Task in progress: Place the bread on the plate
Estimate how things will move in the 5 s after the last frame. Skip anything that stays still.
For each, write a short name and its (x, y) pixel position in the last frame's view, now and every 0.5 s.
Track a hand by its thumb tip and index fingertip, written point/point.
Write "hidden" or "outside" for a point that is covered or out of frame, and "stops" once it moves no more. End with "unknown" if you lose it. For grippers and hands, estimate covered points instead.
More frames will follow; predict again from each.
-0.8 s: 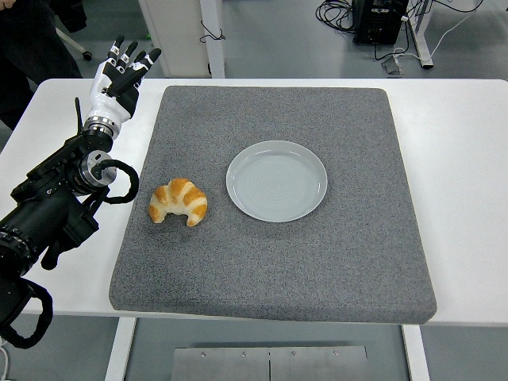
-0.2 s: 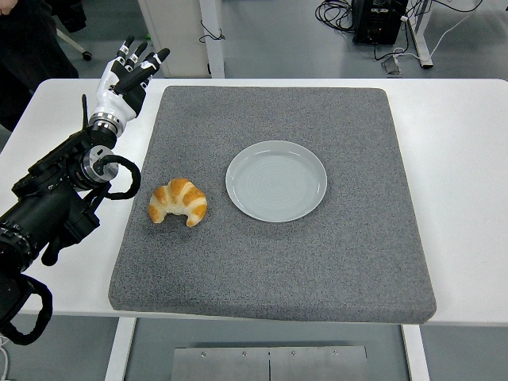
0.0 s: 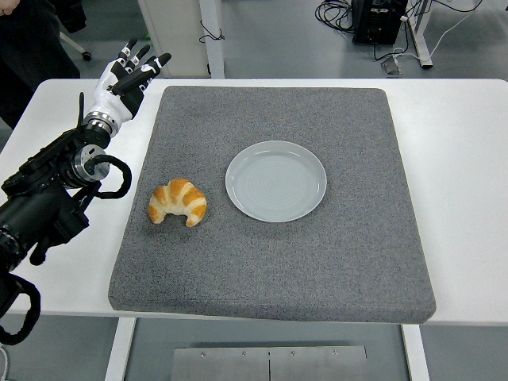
white and black robot hand: (170, 56)/(135, 40) (141, 30)/(106, 6) (184, 55)/(154, 12) (197, 92)/(186, 30) (194, 125)/(201, 54) (186, 161)/(209, 88) (172, 194)/(204, 124) (167, 212)/(200, 143) (174, 218)/(204, 150) (182, 222)/(208, 158) (187, 217)/(207, 165)

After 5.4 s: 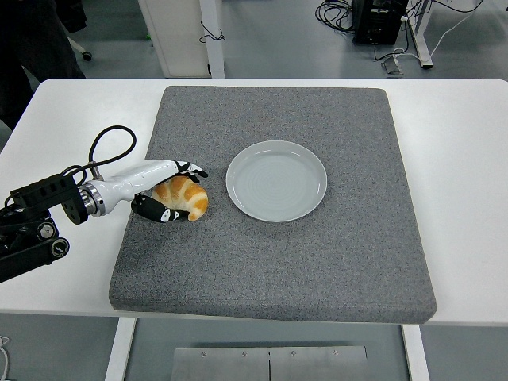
croissant: (179, 196) (178, 176) (181, 146) (200, 124) (243, 135) (269, 156) (269, 169) (271, 177) stops
white and black robot hand: (189, 214)/(207, 175) (187, 193)/(205, 155) (189, 163)/(207, 124) (207, 142)/(226, 103) (249, 152)/(270, 114) (273, 173)/(296, 138) (274, 185)/(297, 152) (276, 192)/(299, 160) (276, 193)/(298, 161) (272, 196)/(297, 149) (269, 165)/(282, 98)

